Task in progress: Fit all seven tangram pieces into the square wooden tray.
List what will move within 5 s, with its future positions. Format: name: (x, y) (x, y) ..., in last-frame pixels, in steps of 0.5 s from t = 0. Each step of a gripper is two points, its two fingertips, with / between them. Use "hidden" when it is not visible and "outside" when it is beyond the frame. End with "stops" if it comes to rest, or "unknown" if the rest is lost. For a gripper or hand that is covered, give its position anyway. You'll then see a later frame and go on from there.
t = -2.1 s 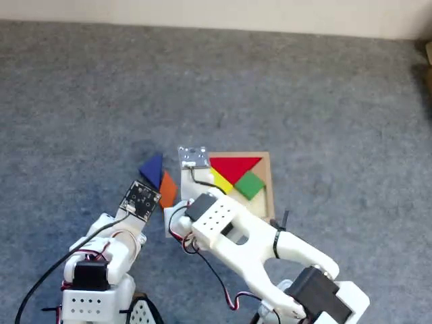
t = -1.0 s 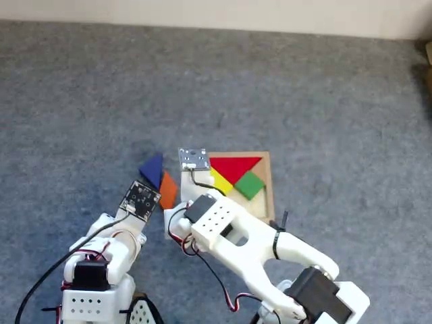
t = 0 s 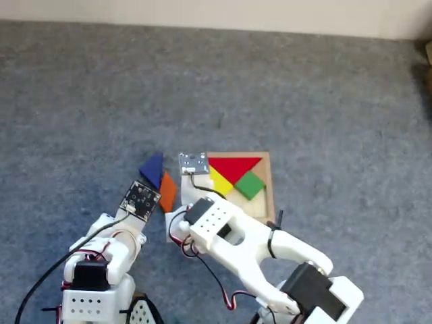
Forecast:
square wooden tray: (236, 187) (237, 185) (237, 184) (236, 184) (236, 184) (236, 184) (236, 184) (236, 184) (236, 184) (236, 182) (234, 173)
large red triangle: (233, 167) (235, 164) (235, 163) (235, 163) (235, 163) (235, 163) (235, 163) (235, 163) (235, 163) (235, 161) (234, 153)
large yellow triangle: (213, 187) (215, 184) (215, 183) (214, 182) (214, 182) (214, 182) (214, 182) (214, 182) (214, 182) (214, 180) (213, 171)
right gripper: (205, 213)/(192, 214) (213, 208)/(201, 210) (230, 198)/(217, 204) (241, 189)/(230, 200) (236, 187)/(232, 201) (235, 185)/(233, 201) (237, 185)/(233, 200) (240, 187)/(233, 200) (246, 194)/(234, 204) (246, 205)/(236, 212) (248, 195)/(237, 202)

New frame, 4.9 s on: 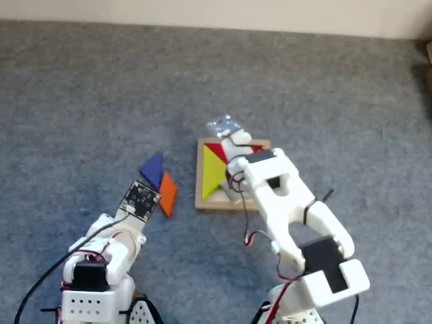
left gripper: (134, 210)/(140, 213) (134, 210)/(140, 213) (134, 210)/(140, 213) (134, 210)/(140, 213) (134, 210)/(140, 213) (134, 210)/(140, 213) (134, 210)/(140, 213) (132, 211)/(137, 213) (120, 217)/(126, 219) (115, 209)/(126, 213) (118, 191)/(138, 198)
right gripper: (244, 196)/(234, 203) (264, 190)/(252, 196) (291, 205)/(281, 208) (309, 216)/(300, 216) (312, 219)/(304, 219) stops

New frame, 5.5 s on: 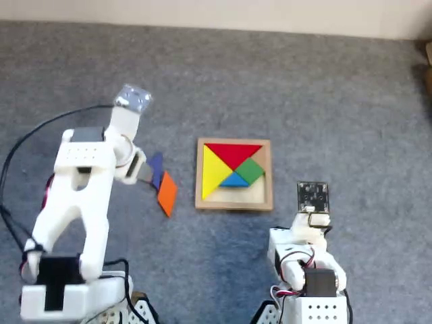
orange parallelogram: (167, 194) (166, 194) (164, 194) (163, 194) (163, 194) (164, 193) (166, 191) (167, 189) (163, 177) stops
dark blue triangle: (153, 170) (151, 173) (149, 175) (148, 178) (147, 180) (146, 181) hidden hidden (147, 180) stops
left gripper: (121, 172)/(151, 182) (126, 170)/(153, 179) (130, 168)/(156, 176) (134, 166)/(159, 174) (134, 168)/(165, 179) (141, 195)/(181, 199) (149, 195)/(180, 200) (151, 192)/(174, 197) (141, 178)/(177, 178) (137, 159)/(185, 153) (140, 160)/(189, 156)

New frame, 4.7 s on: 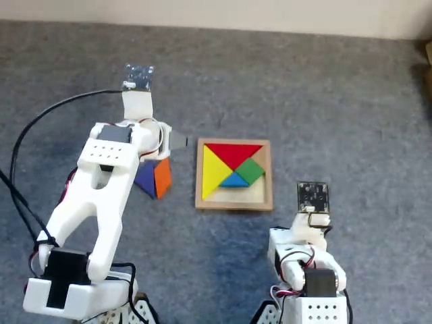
square wooden tray: (234, 173) (234, 173) (234, 174) (235, 175) (231, 178) stops
green square: (250, 171) (250, 171) (250, 171) (251, 172) (248, 176) stops
small tan triangle: (259, 158) (259, 158) (259, 158) (260, 159) (258, 162) stops
small light blue triangle: (234, 181) (234, 181) (234, 181) (235, 183) (233, 187) (229, 188) stops
orange parallelogram: (163, 177) (163, 177) (164, 177) (171, 179) (181, 181) (180, 180) (179, 180) (176, 180) (170, 181) (175, 180) (188, 174)
dark blue triangle: (147, 180) (147, 180) (147, 180) (148, 180) hidden hidden (146, 181) (143, 180) (136, 179) (134, 178) hidden
left gripper: (138, 151)/(187, 142) (142, 166)/(190, 165) (145, 175)/(192, 178) (156, 179)/(198, 182) (167, 183)/(200, 187) (158, 178)/(196, 182) (153, 176)/(192, 179) (150, 178)/(187, 181) (143, 179)/(180, 180) (161, 182)/(185, 185) (178, 176)/(194, 186)

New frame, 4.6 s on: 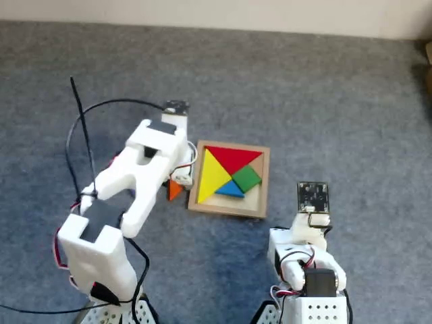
orange parallelogram: (177, 180) (191, 172) (215, 190) (224, 200) (224, 201) (223, 200) (223, 200) (223, 200) (223, 196) stops
left gripper: (166, 182)/(186, 186) (181, 174)/(196, 186) (207, 187)/(216, 202) (214, 190)/(222, 209) (210, 185)/(219, 203) (209, 183)/(219, 200) (211, 187)/(220, 204) (214, 194)/(222, 211) (215, 187)/(223, 201) (207, 177)/(216, 190) (216, 178)/(224, 191)

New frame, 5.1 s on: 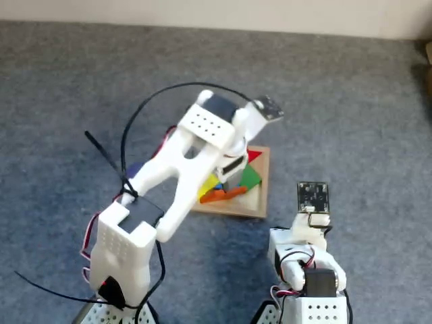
dark blue triangle: (134, 176) (134, 176) (134, 176) hidden hidden hidden hidden (134, 176) (131, 176) (126, 177) (126, 178)
left gripper: (219, 179)/(227, 192) (214, 188)/(222, 200) (210, 171)/(218, 182) (209, 179)/(218, 191) (179, 181)/(192, 192) (156, 174)/(179, 184) (135, 183)/(165, 192) (116, 196)/(149, 203) (109, 190)/(142, 198) (112, 171)/(140, 181) (116, 165)/(145, 176)

